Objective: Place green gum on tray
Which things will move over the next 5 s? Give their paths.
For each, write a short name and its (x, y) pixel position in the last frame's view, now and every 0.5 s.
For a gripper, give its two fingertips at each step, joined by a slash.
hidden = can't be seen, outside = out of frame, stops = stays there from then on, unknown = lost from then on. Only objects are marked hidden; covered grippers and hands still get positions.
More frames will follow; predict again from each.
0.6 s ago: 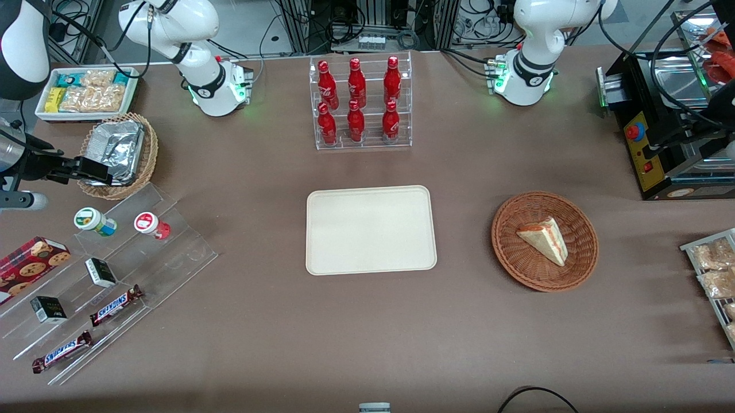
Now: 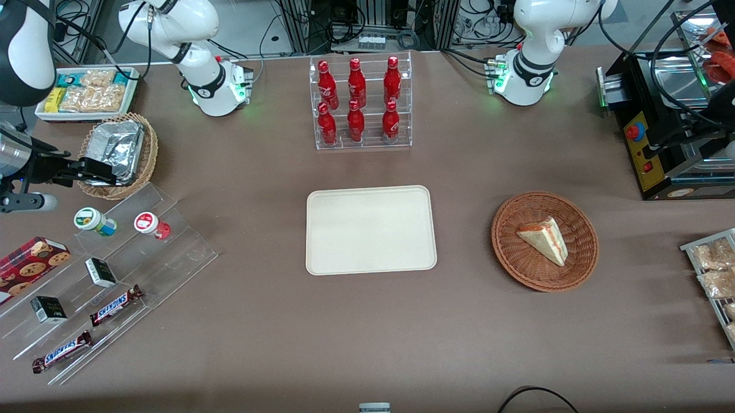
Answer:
green gum bottle with white lid: (94, 221) (94, 221) (94, 221) (94, 221) (94, 221) (93, 221) (91, 219) (131, 218) (207, 222) (246, 225) hidden
gripper: (74, 184)/(114, 182) (63, 208)/(102, 193) (52, 228)/(86, 204) (58, 232)/(89, 208) (72, 227)/(100, 204) (81, 224)/(100, 209) (77, 224)/(95, 209) (110, 221)/(130, 208) (198, 217)/(218, 208) (272, 226)/(293, 221) (328, 225)/(348, 223)

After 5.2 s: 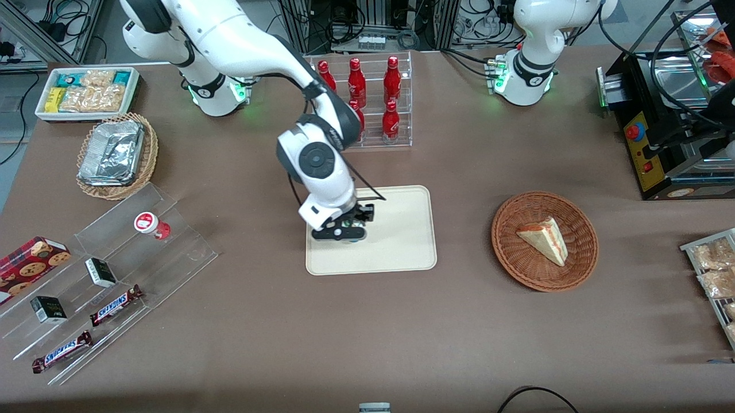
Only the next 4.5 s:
gripper: (345, 224)/(365, 223) (357, 224)/(375, 224) (355, 226)/(374, 226) (349, 226)/(378, 226) (349, 226)/(378, 226) (349, 226)/(379, 226) (339, 215)/(371, 212) (293, 203)/(328, 198) (231, 217)/(268, 211) (146, 221)/(183, 215)

